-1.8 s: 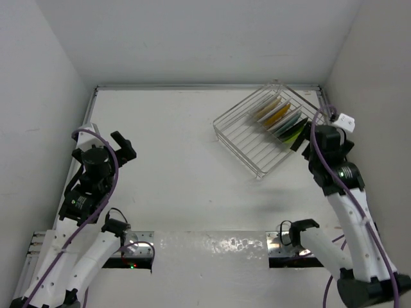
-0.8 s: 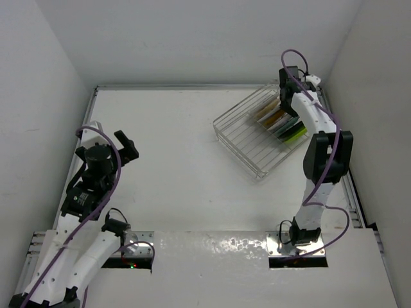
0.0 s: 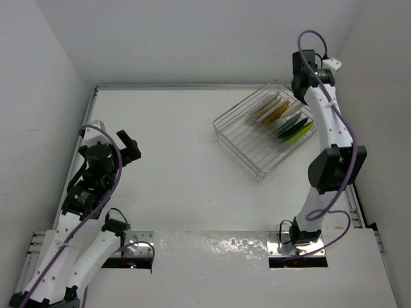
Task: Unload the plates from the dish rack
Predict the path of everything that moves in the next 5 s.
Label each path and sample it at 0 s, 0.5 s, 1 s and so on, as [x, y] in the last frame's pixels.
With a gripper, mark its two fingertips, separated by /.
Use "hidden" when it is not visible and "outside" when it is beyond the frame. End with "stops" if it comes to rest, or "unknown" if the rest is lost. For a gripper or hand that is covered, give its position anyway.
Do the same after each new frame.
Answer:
white plate with orange sunburst: [289, 112] [263, 105] [227, 108] [186, 108] [172, 115] [165, 119] stops
white plate with red characters: [272, 112] [272, 112] [272, 112] [272, 112] [272, 112] [272, 112] [272, 112] [272, 112] [273, 112] [266, 113] [245, 113]
robot's left gripper: [110, 150]/[136, 141] [160, 118]/[177, 115] [190, 118]/[199, 115] [174, 112]/[175, 111] [154, 124]/[154, 123] [143, 140]/[156, 123] [113, 122]/[133, 108] [119, 141]/[141, 131] [118, 141]/[141, 131] [120, 140]/[142, 131] [152, 124]/[167, 120]
robot's right gripper: [308, 101]/[309, 101] [287, 90]/[287, 90] [232, 105]/[232, 105] [228, 107]/[245, 112] [248, 111]/[270, 116] [262, 99]/[284, 108] [282, 93]/[291, 99] [283, 101]/[288, 103] [283, 105]/[284, 105] [287, 102]/[287, 102] [309, 70]/[310, 70]

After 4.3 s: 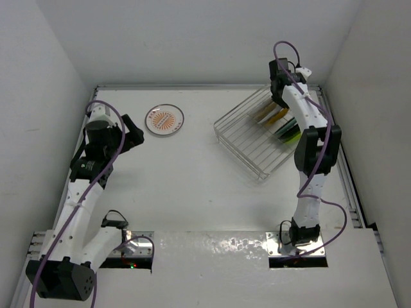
white plate with red characters: [273, 112] [252, 113] [231, 114] [216, 114] [211, 115] [186, 117] [161, 120] [164, 119] stops
robot's left gripper: [118, 141]/[141, 131] [137, 133]/[157, 128] [184, 109]/[195, 106] [188, 111]/[192, 109] [190, 110]/[190, 110] [142, 113]/[142, 112] [142, 126]/[147, 119] [148, 129]/[162, 114] [135, 104]/[157, 93] [134, 150]/[157, 145] [131, 146]/[155, 141]
robot's right gripper: [284, 105]/[285, 105] [310, 76]/[310, 76] [247, 108]/[247, 108] [233, 104]/[233, 104] [227, 105]/[237, 106] [245, 114]/[264, 121] [254, 118]/[275, 123] [254, 103]/[277, 110] [264, 83]/[282, 90] [269, 95]/[281, 100] [267, 95]/[276, 99]

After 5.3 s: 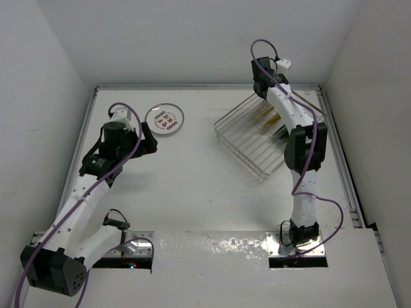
white plate with dark rim: [262, 105] [263, 102] [265, 84] [230, 93] [208, 115] [193, 115] [165, 121] stops
robot's left gripper: [131, 146]/[155, 141] [131, 146]/[154, 141] [132, 144]/[155, 139] [167, 118]/[180, 114] [180, 122]/[184, 121] [172, 119]/[173, 118] [151, 129]/[152, 128] [147, 132]/[157, 115] [145, 120]/[159, 105] [135, 139]/[159, 134] [133, 151]/[157, 148]
robot's right gripper: [270, 95]/[273, 97] [274, 95]/[274, 95] [283, 73]/[283, 73] [245, 98]/[245, 98] [224, 103]/[224, 103] [218, 107]/[229, 110] [244, 120]/[263, 124] [258, 133]/[281, 137] [284, 138]/[308, 147] [307, 135]/[318, 141] [305, 127]/[312, 131]

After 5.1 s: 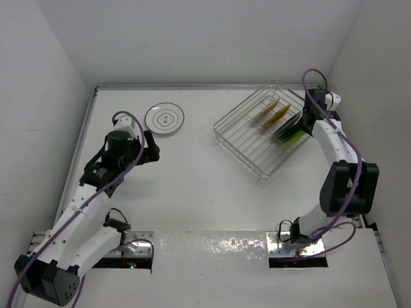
lime green plate: [298, 133] [298, 133] [307, 119] [281, 102] [220, 115] [198, 145] [184, 170] [182, 178] stops
robot's left gripper: [133, 151]/[157, 148] [133, 152]/[158, 148] [135, 152]/[159, 149] [162, 130]/[181, 128] [189, 119]/[201, 112] [183, 138]/[183, 137] [166, 179]/[172, 175] [148, 164]/[168, 155] [138, 152]/[161, 148] stops
robot's right gripper: [305, 127]/[312, 131] [307, 130]/[308, 130] [320, 119]/[321, 119] [317, 98]/[317, 98] [232, 114]/[232, 114] [222, 116]/[236, 121] [269, 120]/[291, 128] [303, 120]/[312, 124] [301, 124]/[308, 127] [302, 125]/[304, 126] [312, 117]/[312, 117]

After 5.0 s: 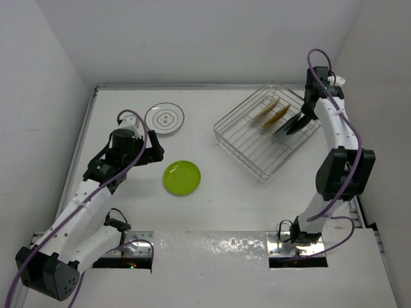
black plate: [300, 124] [297, 109] [236, 123] [206, 134] [183, 165] [181, 178] stops
blue patterned plate: [287, 124] [287, 124] hidden [287, 124] [287, 124] [287, 124] [287, 124] [287, 124] [287, 124] [292, 120] [278, 106]
robot's left gripper: [139, 153]/[162, 150] [167, 135]/[186, 133] [184, 124]/[199, 119] [188, 131]/[189, 130] [164, 166]/[165, 166] [152, 181]/[171, 171] [140, 144]/[164, 140] [137, 153]/[162, 151] [137, 153]/[162, 151] [137, 153]/[162, 151] [162, 133]/[181, 133]
robot's right gripper: [312, 117]/[313, 117] [325, 104]/[325, 104] [240, 122]/[240, 122] [222, 123]/[222, 123] [218, 133]/[234, 135] [235, 138]/[255, 141] [295, 120]/[307, 127] [295, 109]/[302, 113] [294, 123]/[296, 124] [303, 115]/[304, 115] [287, 107]/[287, 107]

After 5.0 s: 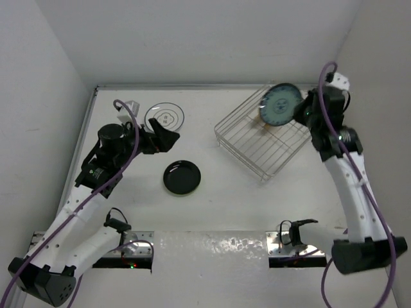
blue patterned plate: [281, 105] [207, 141] [191, 152] [179, 173] [181, 177] stops
yellow patterned plate: [277, 117] [277, 117] [277, 117] [277, 117] [277, 117] [277, 118] [277, 119] [280, 115] [274, 100] [216, 132] [186, 162]
robot's left gripper: [159, 135]/[179, 134] [182, 135]/[192, 132] [180, 143]/[181, 142] [157, 173]/[174, 165] [143, 152]/[167, 147] [131, 153]/[156, 149] [132, 153]/[157, 150] [132, 153]/[157, 150] [164, 128]/[183, 128] [192, 126]/[197, 124] [172, 152]/[173, 152]
robot's right gripper: [295, 107]/[296, 108] [222, 137]/[222, 136] [211, 144]/[221, 143] [228, 150]/[246, 150] [269, 122]/[292, 131] [283, 103]/[298, 111] [281, 115]/[283, 117] [289, 113]/[290, 113] [297, 98]/[298, 98] [215, 133]/[216, 133] [222, 138]/[240, 140]

